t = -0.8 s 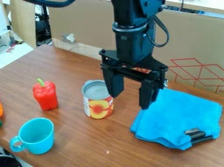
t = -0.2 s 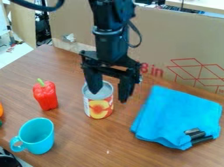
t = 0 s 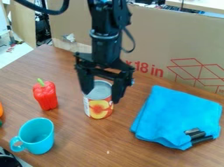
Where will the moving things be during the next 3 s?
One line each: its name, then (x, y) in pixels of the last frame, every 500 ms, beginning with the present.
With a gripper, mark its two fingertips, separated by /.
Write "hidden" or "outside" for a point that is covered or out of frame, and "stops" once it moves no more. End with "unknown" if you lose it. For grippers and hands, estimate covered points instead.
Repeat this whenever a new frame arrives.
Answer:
can of peaches: (98, 99) (98, 99) (98, 99) (108, 93) (119, 83) (121, 80) (121, 80)
black robot gripper: (87, 94)/(115, 103) (64, 102)/(91, 112) (63, 107)/(89, 117) (83, 102)/(106, 109) (101, 90)/(125, 94) (100, 84)/(124, 88) (93, 79)/(119, 85)

